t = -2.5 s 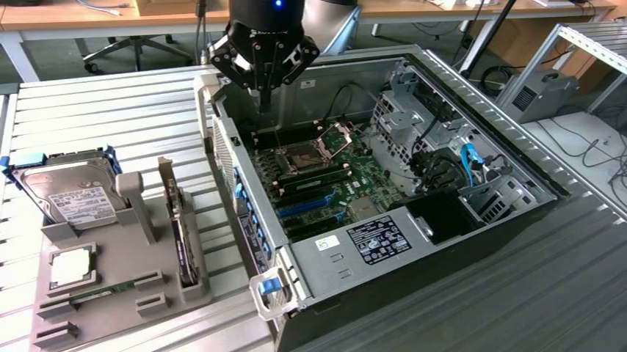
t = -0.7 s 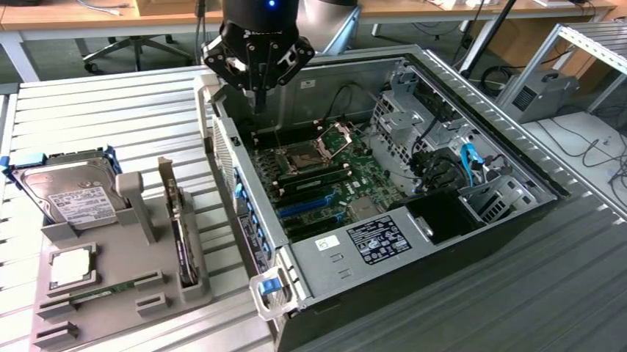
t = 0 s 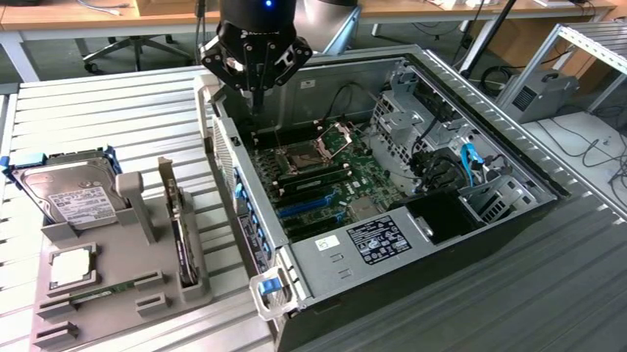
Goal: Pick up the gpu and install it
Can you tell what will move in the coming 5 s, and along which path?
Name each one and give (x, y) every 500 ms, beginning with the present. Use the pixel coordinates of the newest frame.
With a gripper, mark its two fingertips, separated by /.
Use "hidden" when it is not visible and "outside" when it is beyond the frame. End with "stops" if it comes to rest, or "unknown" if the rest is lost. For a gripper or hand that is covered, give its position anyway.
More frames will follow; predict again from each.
gripper: (257, 108)/(257, 108) (255, 109)/(255, 109) (254, 109)/(253, 109) (252, 109)/(252, 109) (251, 109)/(250, 109) (249, 110)/(249, 110) (248, 110)/(247, 110) (246, 110)/(246, 110) (244, 111)/(244, 111) stops

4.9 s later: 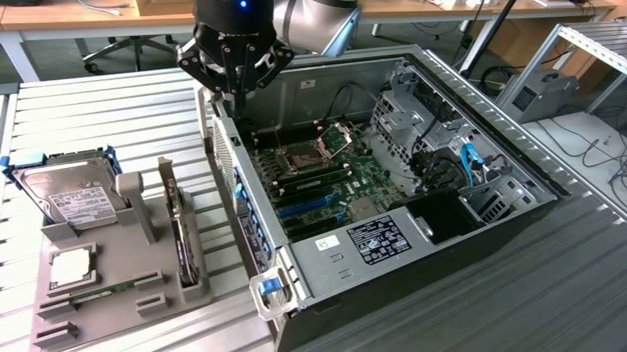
gripper: (240, 111)/(240, 111) (239, 111)/(238, 111) (237, 112)/(236, 112) (235, 112)/(234, 112) (233, 112)/(232, 112) (231, 113)/(231, 113) stops

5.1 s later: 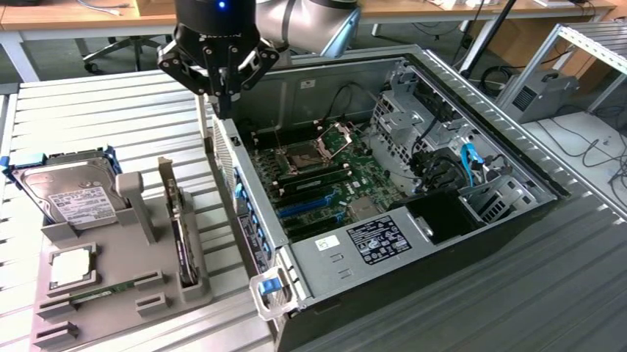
gripper: (226, 114)/(225, 114) (225, 114)/(225, 114) (223, 114)/(223, 114) (222, 114)/(221, 114) (220, 115)/(220, 115) (219, 115)/(218, 115) (217, 115)/(216, 115) (215, 115)/(214, 116) (212, 116)/(212, 116) (210, 116)/(209, 116) (207, 117)/(207, 117)

